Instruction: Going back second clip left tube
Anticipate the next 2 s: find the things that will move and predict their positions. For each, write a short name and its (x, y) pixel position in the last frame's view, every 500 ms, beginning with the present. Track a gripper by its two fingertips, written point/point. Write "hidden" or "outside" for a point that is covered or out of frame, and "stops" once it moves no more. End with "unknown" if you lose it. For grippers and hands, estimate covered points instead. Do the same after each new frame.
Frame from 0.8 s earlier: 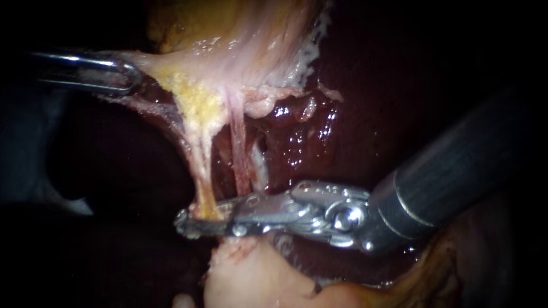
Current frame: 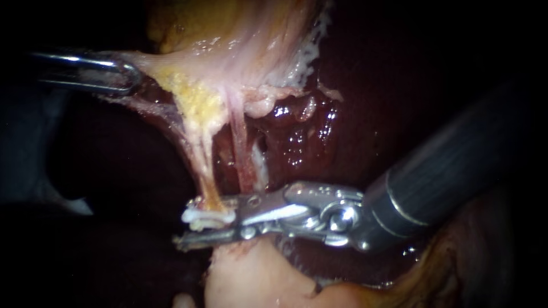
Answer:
white surgical clip: (208, 215) (209, 213) (210, 212) (215, 211) (223, 210)
pale surgical clip: (212, 225) (213, 224) (214, 224) (219, 224) (226, 223)
gallbladder with two tubes: (230, 75) (230, 76) (230, 76) (236, 76) (247, 75)
left gripper: (140, 75)/(137, 86) (140, 76)/(138, 87) (141, 78)/(138, 88) (156, 84)/(153, 94) (177, 91)/(174, 102)
right gripper: (188, 204)/(179, 244) (253, 185)/(247, 233) (311, 164)/(309, 219) (342, 151)/(341, 206) (343, 151)/(342, 206)

